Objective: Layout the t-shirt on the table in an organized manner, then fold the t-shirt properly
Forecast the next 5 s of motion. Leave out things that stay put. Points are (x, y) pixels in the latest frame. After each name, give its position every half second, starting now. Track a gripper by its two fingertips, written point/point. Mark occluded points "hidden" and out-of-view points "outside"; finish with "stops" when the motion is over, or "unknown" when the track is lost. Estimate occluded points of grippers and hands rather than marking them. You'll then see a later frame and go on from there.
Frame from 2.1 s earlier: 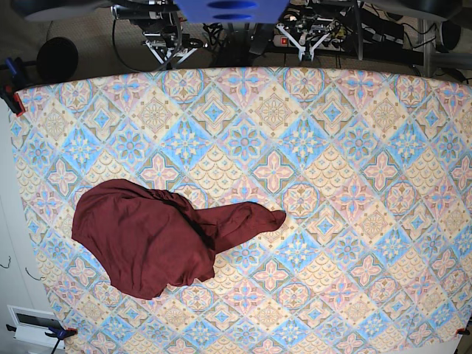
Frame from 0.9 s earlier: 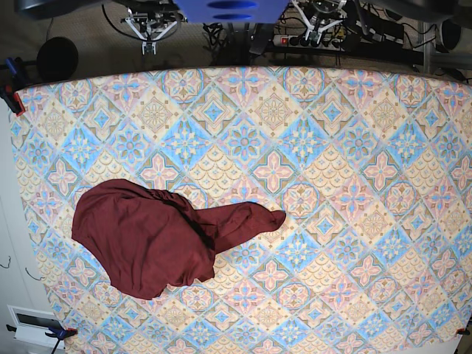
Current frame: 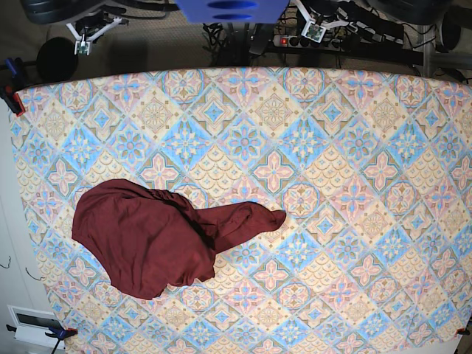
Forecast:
maroon long-sleeve t-shirt: (156, 235) (156, 235) (156, 235) (156, 235) (156, 235) (156, 235) (159, 235) (206, 225) (239, 216) (246, 214) (247, 215)
robot's left gripper: (304, 27)/(303, 27) (300, 64)/(300, 64) (302, 128)/(301, 128) (315, 175)/(304, 173) (280, 205)/(269, 204) (256, 206)/(239, 205) (267, 207)/(267, 207) (360, 213)/(360, 213) (402, 180)/(402, 180) (413, 171)/(398, 173) (401, 165)/(385, 168)
robot's right gripper: (95, 32)/(95, 32) (85, 68)/(84, 68) (90, 98)/(90, 98) (111, 112)/(110, 112) (116, 120)/(116, 120) (116, 119)/(116, 119) (115, 120)/(115, 120) (116, 121)/(116, 121) (147, 150)/(139, 149) (156, 170)/(142, 169) (164, 177)/(150, 176)

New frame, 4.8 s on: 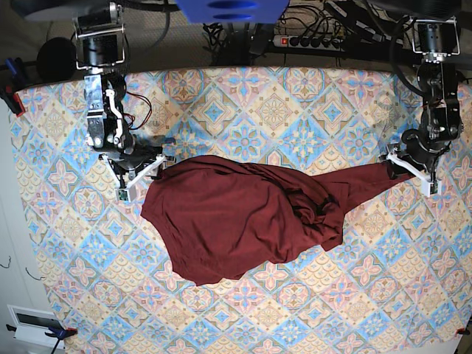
maroon long-sleeve t-shirt: (246, 214) (249, 216) (250, 217) (248, 218) (248, 218) (248, 218) (232, 215) (212, 214) (195, 211) stops
robot's left gripper: (405, 166)/(388, 169) (398, 164)/(382, 167) (386, 176)/(374, 178) (379, 178)/(368, 178) (379, 182)/(368, 182) (379, 181)/(368, 182) (378, 186)/(367, 186) (362, 197)/(352, 197) (369, 206)/(358, 206) (366, 223)/(349, 225) (299, 209)/(281, 211)
robot's right gripper: (162, 167)/(148, 166) (155, 183)/(151, 183) (114, 197)/(114, 197) (116, 186)/(112, 183) (164, 189)/(144, 181) (176, 212)/(157, 201) (138, 211)/(137, 210) (80, 210)/(79, 209) (46, 201)/(45, 200) (47, 185)/(46, 184) (81, 185)/(80, 184)

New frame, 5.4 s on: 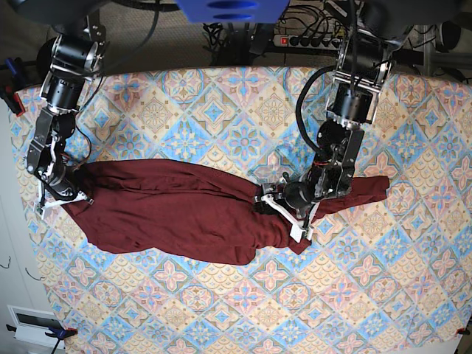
maroon long-sleeve t-shirt: (195, 209) (198, 208) (200, 201) (199, 194) (199, 191) (199, 190) (199, 190) (199, 190) (199, 190) (199, 193) (205, 196)
robot's left gripper: (274, 196)/(257, 197) (268, 189)/(267, 189) (273, 141)/(272, 141) (279, 103)/(279, 102) (305, 128)/(280, 120) (312, 183)/(286, 185) (327, 183)/(308, 196) (376, 165)/(367, 185) (370, 181)/(366, 205) (377, 259)/(376, 260) (387, 277)/(386, 278)
robot's right gripper: (83, 188)/(82, 187) (82, 188)/(81, 187) (82, 189)/(81, 188) (83, 189)/(81, 188) (83, 188)/(82, 187) (83, 188)/(82, 187) (83, 188)/(82, 187) (83, 188)/(82, 187) (83, 188)/(82, 187) (83, 189)/(82, 188) (89, 173)/(76, 165)

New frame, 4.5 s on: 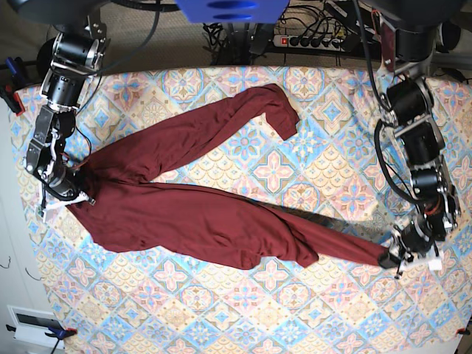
maroon long-sleeve t-shirt: (199, 193) (205, 196) (208, 198) (207, 198) (206, 198) (206, 198) (210, 197) (216, 196) stops
robot's left gripper: (377, 259)/(376, 260) (387, 277)/(386, 278) (382, 252)/(382, 252) (377, 231)/(377, 231) (374, 224)/(373, 225) (370, 221)/(369, 222) (371, 222)/(371, 223) (371, 257)/(370, 258) (382, 297)/(381, 297) (370, 337)/(359, 341) (342, 251)/(316, 261)
robot's right gripper: (83, 189)/(82, 188) (89, 173)/(76, 165) (129, 180)/(105, 176) (222, 194)/(197, 201) (264, 200)/(242, 218) (274, 198)/(255, 217) (267, 222)/(265, 224) (256, 162)/(255, 163) (236, 122)/(234, 124) (241, 115)/(240, 117) (240, 116)/(239, 117)

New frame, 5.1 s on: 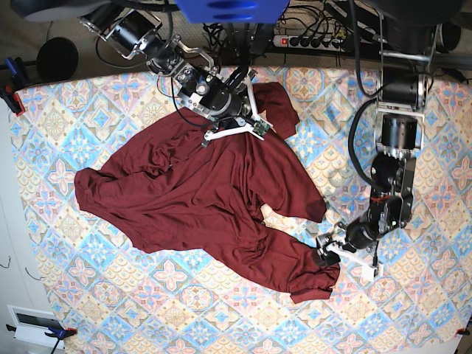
maroon long-sleeve t-shirt: (215, 195) (214, 196) (220, 198) (238, 201) (255, 202) (262, 200) (268, 199) stops
robot's left gripper: (337, 245)/(312, 254) (331, 210)/(306, 217) (330, 225)/(329, 225) (399, 241)/(398, 242) (450, 231)/(450, 231) (447, 227)/(439, 232) (433, 212)/(423, 227) (414, 212)/(402, 225) (413, 202)/(400, 214) (407, 201)/(395, 213) (401, 200)/(388, 212)
robot's right gripper: (240, 115)/(239, 117) (237, 126)/(236, 128) (241, 126)/(239, 129) (230, 142)/(221, 151) (187, 176)/(176, 184) (158, 217)/(148, 225) (147, 204)/(136, 209) (156, 204)/(145, 207) (134, 204)/(123, 205) (141, 194)/(131, 196) (151, 193)/(140, 195)

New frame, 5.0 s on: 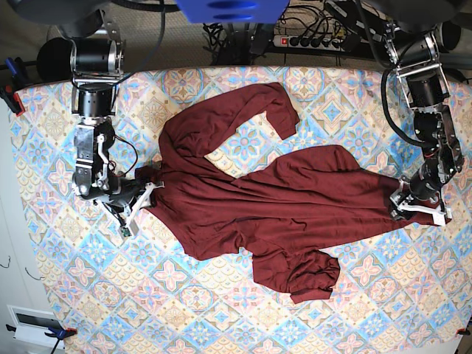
maroon long-sleeve t-shirt: (268, 199) (268, 199) (268, 199) (268, 199) (268, 199) (241, 197) (232, 195) stops
robot's left gripper: (401, 200)/(387, 212) (401, 200)/(388, 212) (401, 200)/(388, 212) (401, 200)/(388, 212) (392, 200)/(379, 212) (389, 198)/(376, 210) (388, 198)/(375, 209) (389, 198)/(376, 210) (387, 190)/(374, 201) (387, 182)/(374, 193) (387, 181)/(374, 192)
robot's right gripper: (152, 193)/(141, 196) (152, 188)/(141, 189) (159, 189)/(136, 193) (159, 187)/(136, 191) (136, 185)/(135, 185) (84, 173)/(82, 173) (74, 174)/(66, 175) (122, 216)/(104, 227) (126, 216)/(109, 228) (124, 221)/(108, 231) (143, 220)/(135, 224)

